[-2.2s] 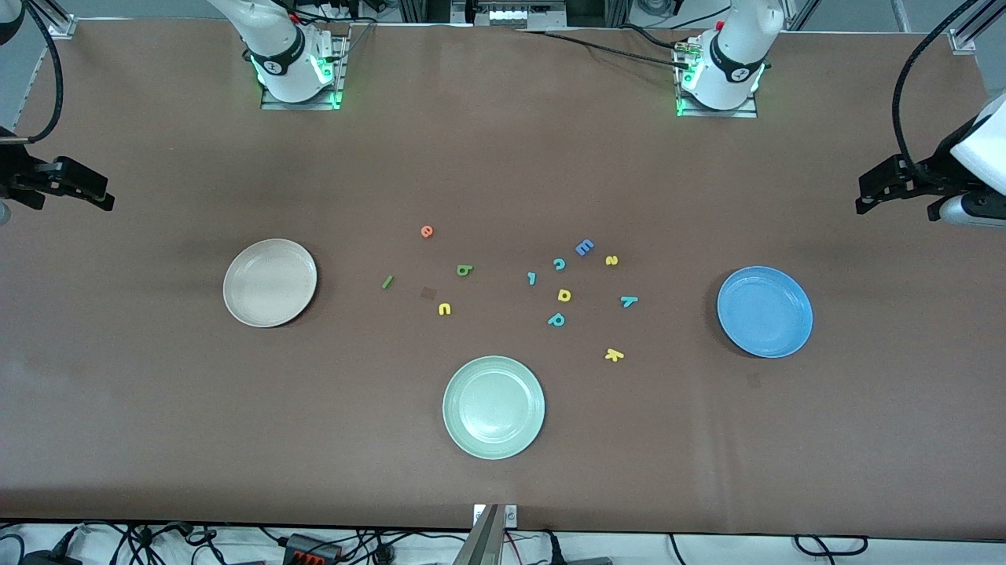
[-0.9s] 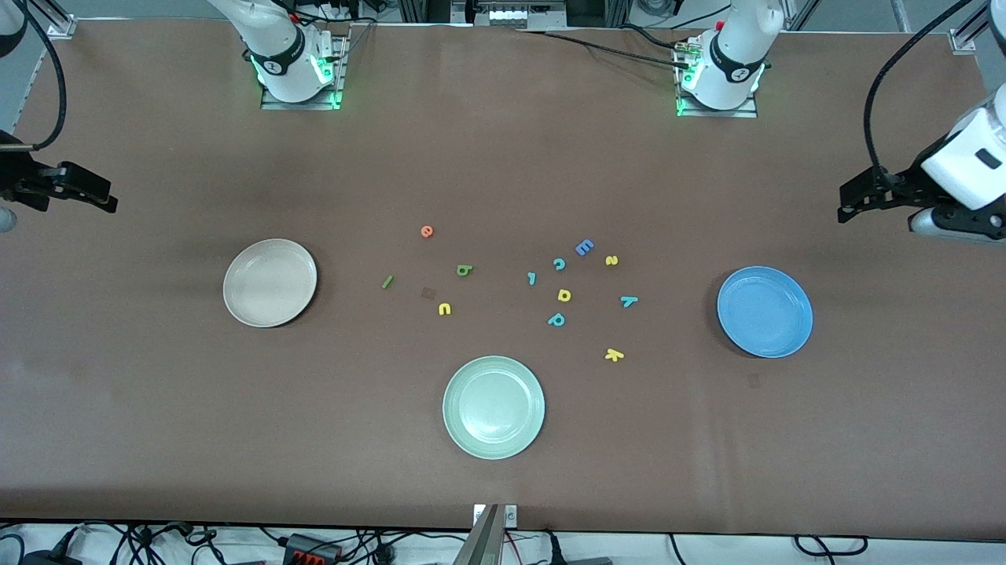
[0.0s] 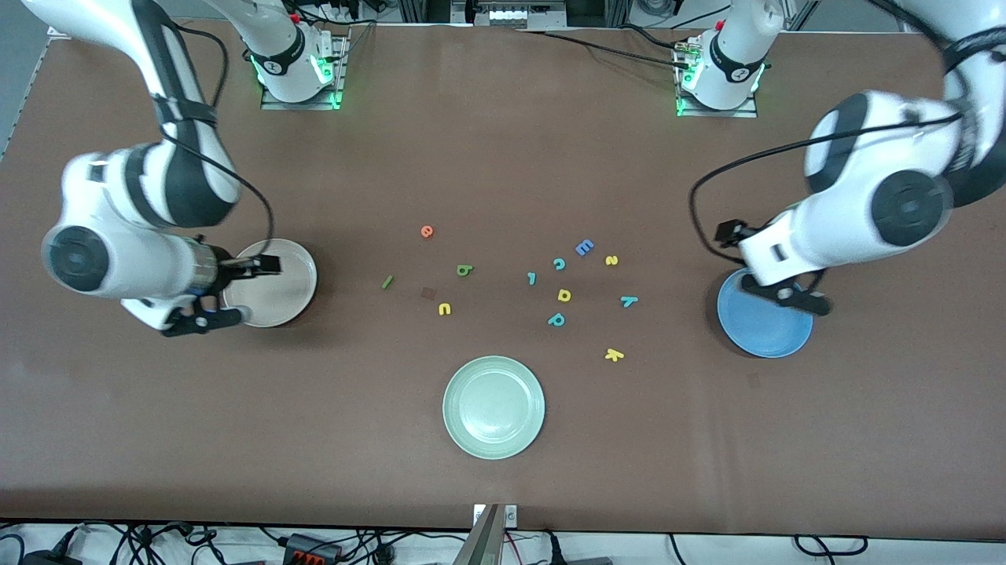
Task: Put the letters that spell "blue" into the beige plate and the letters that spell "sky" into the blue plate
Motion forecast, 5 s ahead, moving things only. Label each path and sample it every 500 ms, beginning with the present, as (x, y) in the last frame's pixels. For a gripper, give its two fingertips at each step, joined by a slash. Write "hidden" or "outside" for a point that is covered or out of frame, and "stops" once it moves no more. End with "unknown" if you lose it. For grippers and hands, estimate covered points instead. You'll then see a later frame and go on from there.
green letter l: (387, 282) (387, 282) (387, 282) (387, 282) (387, 282) (387, 283) (387, 284) hidden hidden hidden (286, 284)
yellow letter k: (613, 355) (613, 355) (613, 355) (613, 355) (613, 355) (613, 355) hidden hidden hidden (734, 309) hidden
robot's left gripper: (726, 242)/(777, 258) (662, 286)/(692, 324) (628, 309)/(638, 350) (618, 324)/(619, 362) (611, 344)/(611, 372) (613, 356)/(612, 366) (656, 342)/(658, 353) (747, 315)/(756, 324) (731, 301)/(741, 306) (739, 303)/(754, 309) (712, 298)/(751, 313)
robot's right gripper: (226, 278)/(273, 269) (307, 289)/(350, 284) (352, 279)/(391, 289) (366, 270)/(395, 284) (372, 270)/(395, 283) (378, 276)/(393, 284) (381, 286)/(384, 287) (305, 293)/(309, 295) (275, 282)/(279, 283) (275, 265)/(307, 272) (358, 239)/(399, 243)

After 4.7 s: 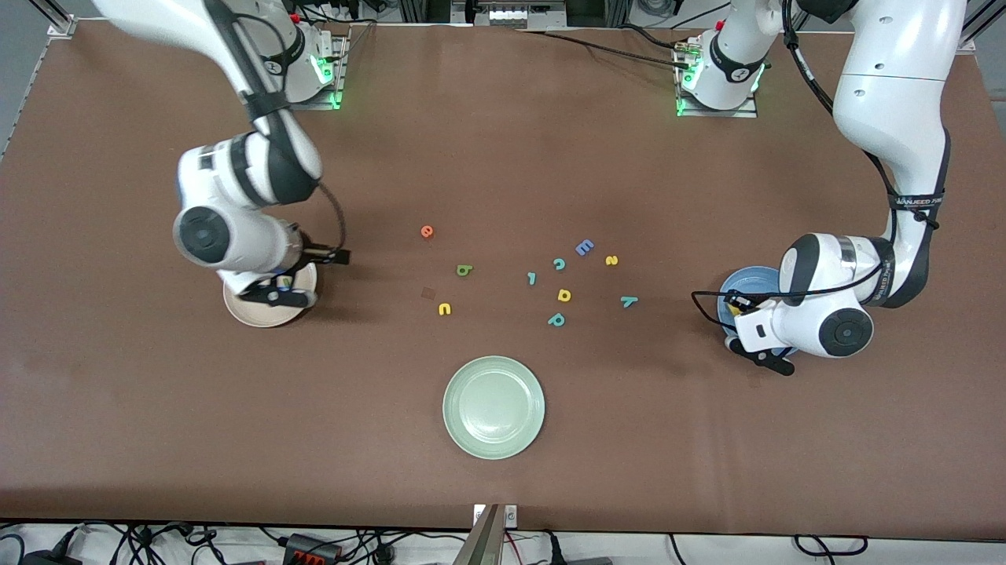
orange letter e: (426, 231) (426, 231) (426, 231) hidden hidden hidden hidden (297, 267) hidden hidden (297, 267)
robot's left gripper: (732, 300)/(756, 311) (688, 300)/(729, 311) (617, 299)/(659, 299) (620, 296)/(648, 296) (621, 299)/(645, 298) (618, 300)/(641, 300) (618, 301)/(638, 301) (621, 301)/(637, 301) (687, 301)/(705, 303) (755, 293)/(772, 298) (727, 287)/(757, 295)
robot's right gripper: (300, 253)/(342, 258) (376, 231)/(416, 233) (404, 228)/(443, 226) (411, 233)/(440, 231) (422, 233)/(435, 232) (416, 243)/(428, 242) (317, 274)/(329, 275) (283, 263)/(296, 264) (279, 277)/(311, 277) (384, 278)/(426, 271) (434, 275)/(475, 269)

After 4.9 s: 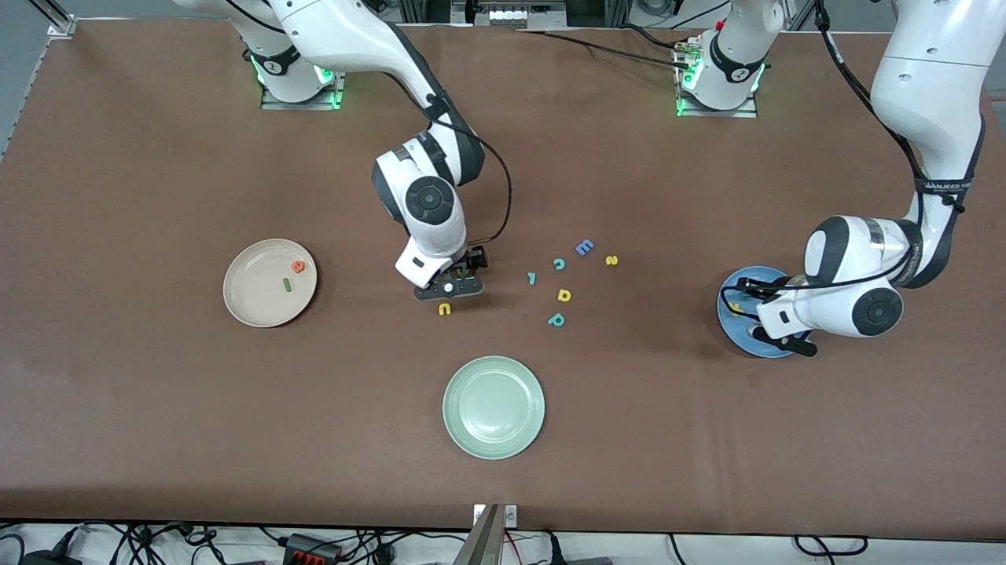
yellow letter s: (611, 261) (611, 261) hidden hidden hidden hidden hidden hidden hidden hidden (756, 303)
robot's left gripper: (739, 287)/(764, 295) (676, 278)/(717, 282) (620, 262)/(658, 269) (609, 255)/(633, 259) (608, 257)/(627, 261) (604, 259)/(624, 263) (604, 260)/(620, 263) (608, 260)/(620, 262) (679, 269)/(692, 272) (761, 289)/(773, 293) (757, 292)/(782, 301)
robot's right gripper: (430, 276)/(471, 270) (441, 270)/(481, 264) (447, 266)/(483, 266) (452, 267)/(478, 268) (458, 270)/(474, 271) (446, 284)/(462, 285) (336, 290)/(353, 293) (279, 270)/(295, 272) (257, 274)/(273, 274) (245, 281)/(276, 282) (315, 301)/(360, 298)

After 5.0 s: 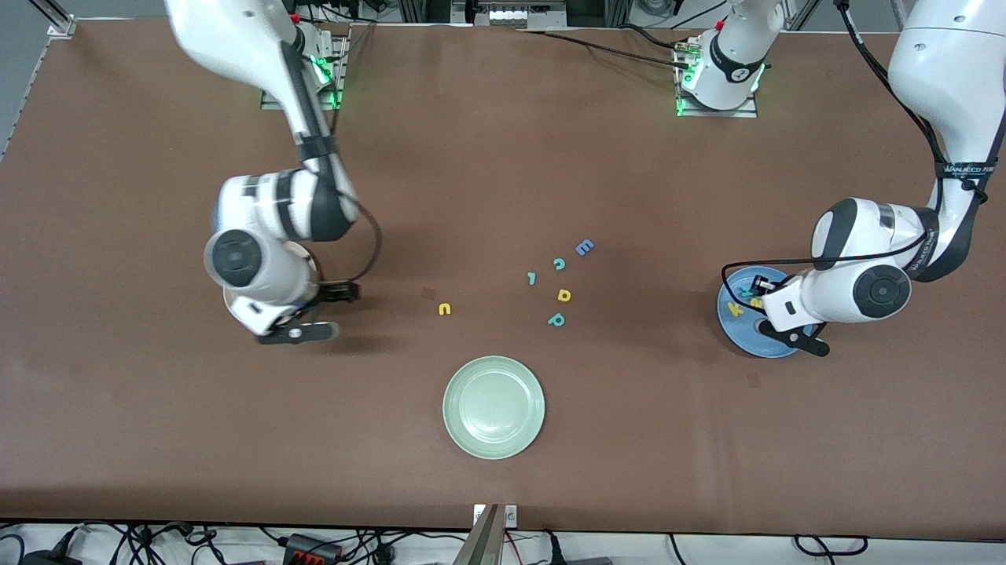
yellow letter u: (445, 309) (445, 309) (445, 309) (445, 309) (445, 309) hidden hidden hidden hidden (269, 264) (269, 264)
robot's left gripper: (757, 292)/(780, 300) (777, 303)/(824, 319) (830, 287)/(895, 293) (851, 263)/(920, 259) (847, 263)/(914, 260) (857, 255)/(920, 253) (859, 222)/(925, 226) (849, 212)/(917, 217) stops
robot's right gripper: (304, 302)/(349, 298) (399, 298)/(441, 293) (422, 302)/(456, 299) (429, 304)/(454, 302) (431, 309)/(454, 307) (436, 310)/(449, 309) (419, 323)/(431, 322) (300, 307)/(312, 307) (259, 266)/(270, 266) (252, 265)/(279, 264) (193, 269)/(238, 270)

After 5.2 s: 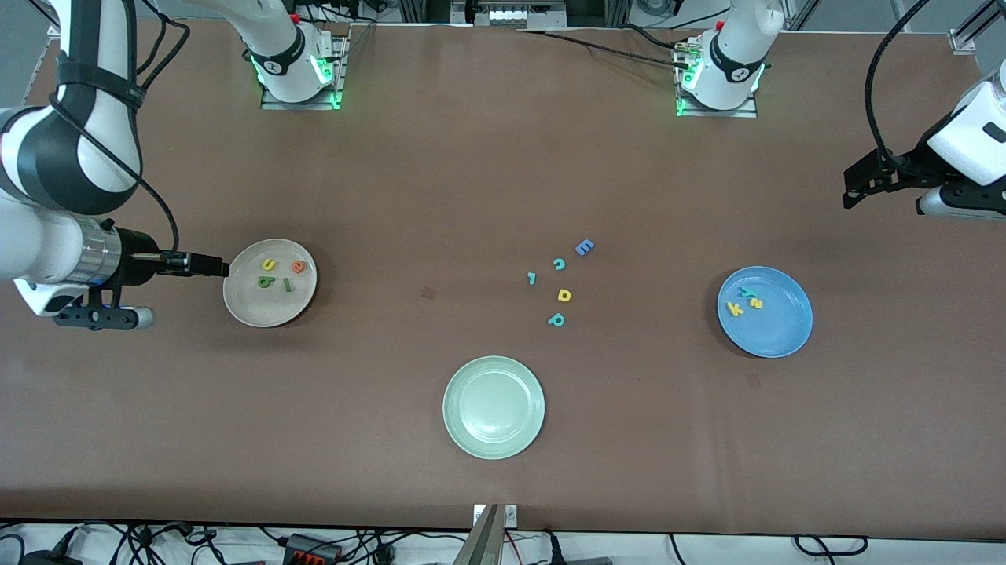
robot's right gripper: (179, 268)/(226, 270) (138, 277)/(191, 278) (72, 267)/(135, 269) (32, 244)/(95, 248) (39, 239)/(102, 242) (54, 204)/(116, 207) (55, 202)/(117, 205) (55, 203)/(117, 206) (53, 203)/(115, 206) stops

